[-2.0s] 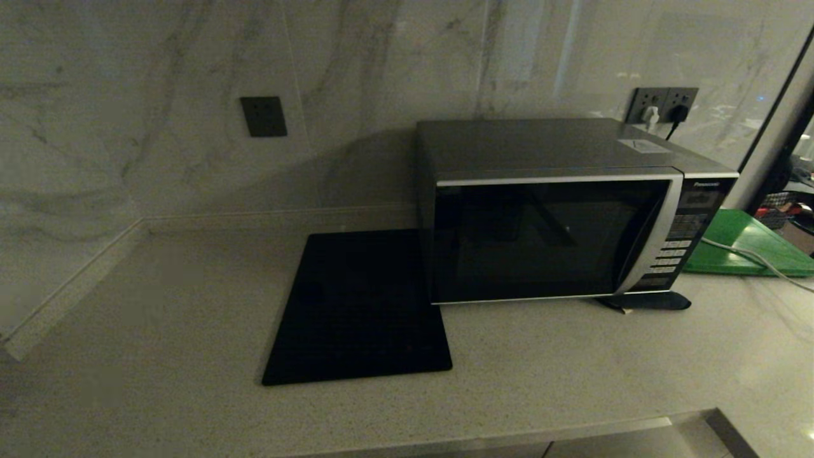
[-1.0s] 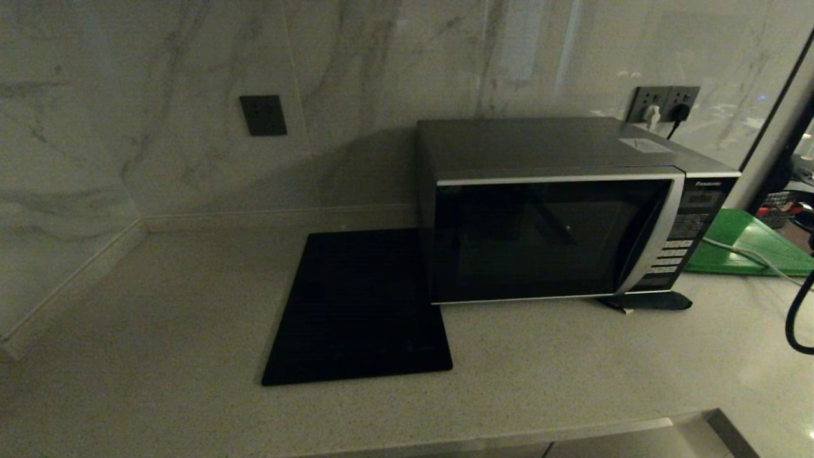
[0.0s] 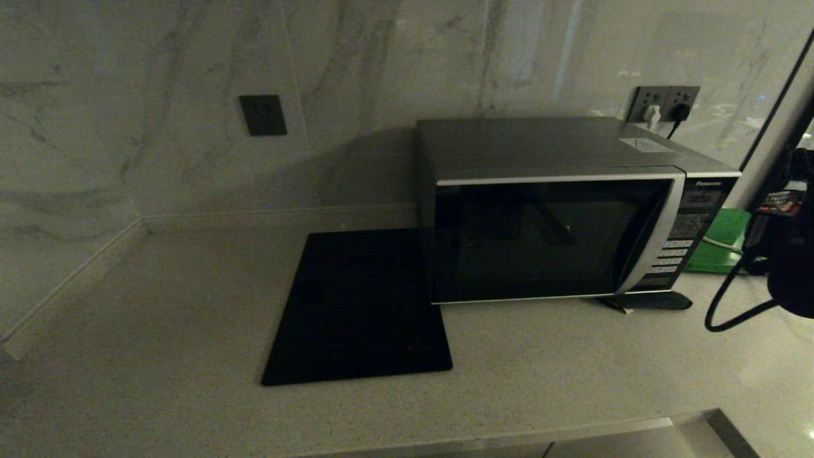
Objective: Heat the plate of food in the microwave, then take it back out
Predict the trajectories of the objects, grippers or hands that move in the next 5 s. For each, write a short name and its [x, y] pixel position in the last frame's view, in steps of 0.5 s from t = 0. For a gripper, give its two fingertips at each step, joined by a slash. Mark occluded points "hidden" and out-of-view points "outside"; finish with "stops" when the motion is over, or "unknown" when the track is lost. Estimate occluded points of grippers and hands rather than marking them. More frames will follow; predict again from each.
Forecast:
robot's right gripper: [763, 217]/outside [699, 215]/[776, 233] [681, 207]/[755, 225] [680, 214]/[753, 235] [673, 223]/[749, 245] [663, 254]/[742, 273] [663, 253]/[739, 273] [643, 242]/[712, 262] [634, 238]/[697, 258] [645, 242]/[707, 260] [649, 244]/[712, 262]

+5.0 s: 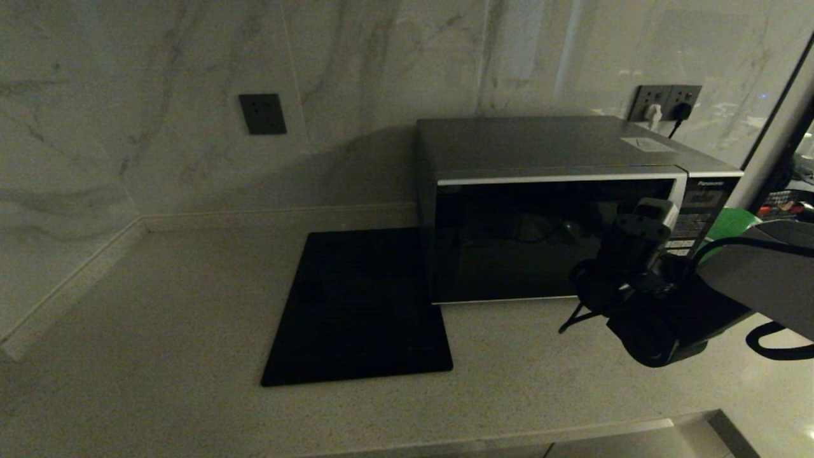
robot's right gripper: [649, 244]/[712, 262] [659, 246]/[697, 257] [665, 249]/[688, 255] [668, 254]/[676, 256] [658, 257]/[663, 258] [646, 258]/[648, 259] [625, 259]/[626, 259] [677, 222]/[679, 223] [769, 168]/[772, 169] [793, 154]/[796, 154] outside

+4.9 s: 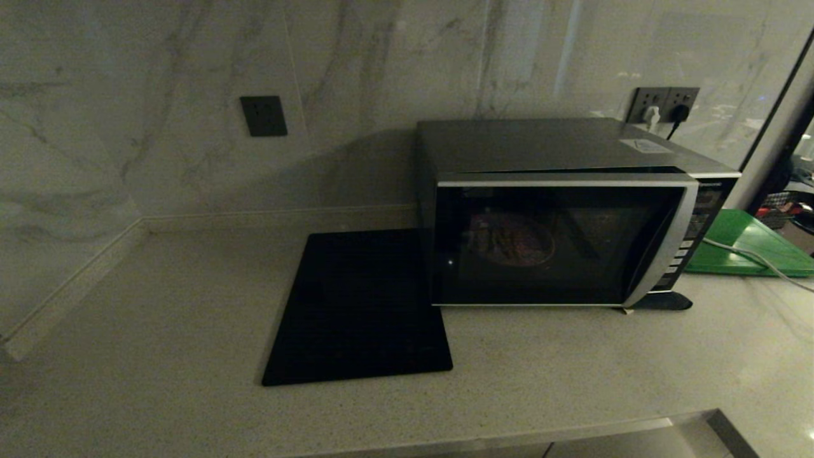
microwave door: [557, 243] [557, 243] [557, 243] [557, 243] [557, 243] [557, 243] [557, 243] [559, 245] [565, 260] [552, 319] [504, 342]
robot's right gripper: outside outside outside outside [702, 145]/[703, 146] [665, 158]/[666, 158] [662, 161]/[664, 161] [662, 172]/[664, 172] [682, 198]/[684, 199] [707, 236]/[709, 236] [693, 243]/[695, 244]

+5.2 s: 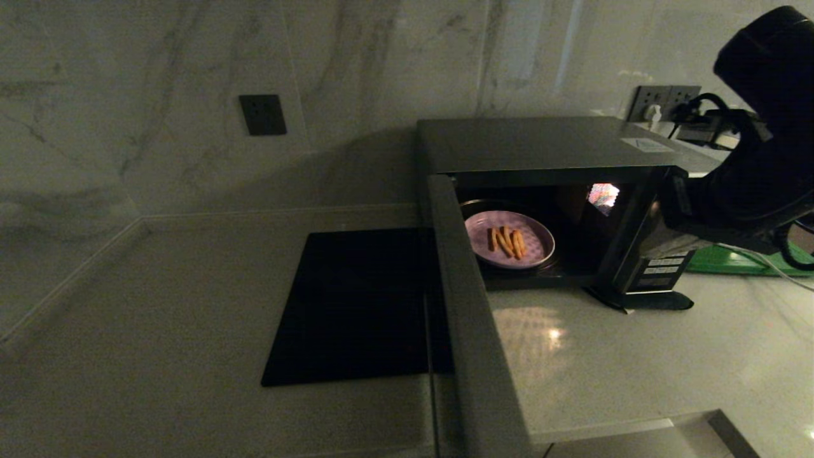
microwave door: [473, 340] [543, 347] [519, 350] [487, 343] [456, 336] stops
robot's right gripper: [644, 255]/[646, 255] [561, 297]/[563, 297] [550, 305]/[552, 306] [549, 299]/[551, 299] [547, 237]/[549, 238] [567, 227]/[583, 242] [563, 249]/[603, 282] [540, 237]/[573, 279] [542, 241]/[573, 282] [532, 258]/[563, 302] [526, 256]/[556, 302]

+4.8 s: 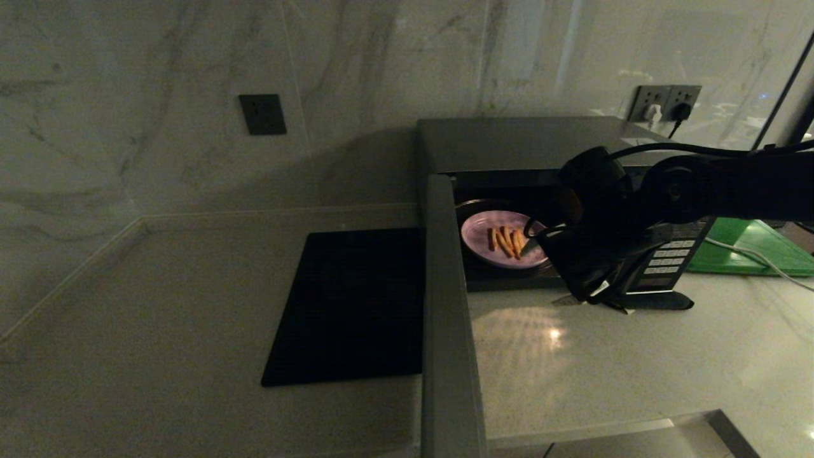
robot's right gripper: [527, 258]/[558, 303] [517, 248]/[544, 296] [516, 232]/[536, 280] [521, 232]/[536, 278] [524, 250]/[541, 294] [525, 245]/[542, 289] [521, 255]/[537, 297] [520, 260]/[535, 301] [522, 263]/[538, 305] [525, 268]/[542, 310] [528, 272]/[545, 314]

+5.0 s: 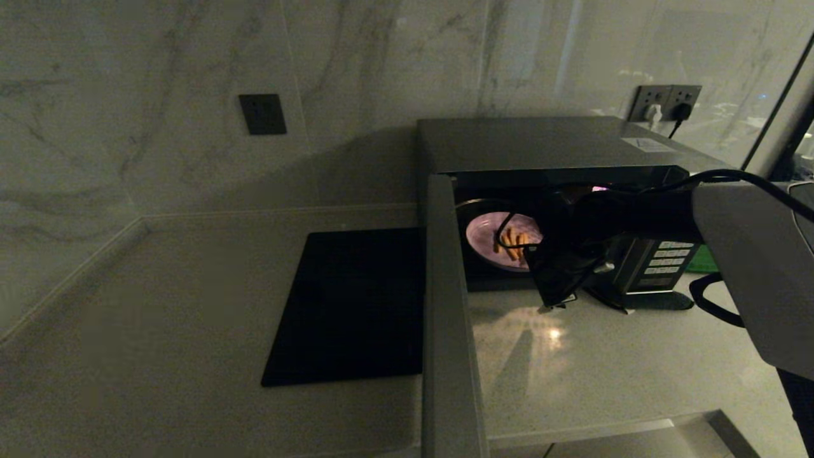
robot's right gripper: [528, 272]/[545, 314] [527, 267]/[545, 309] [527, 261]/[543, 304] [529, 256]/[547, 299] [547, 235]/[563, 281] [561, 258]/[596, 303] [552, 246]/[582, 292] [544, 261]/[574, 305] [534, 264]/[561, 307] [528, 265]/[554, 307] [531, 273]/[547, 298]

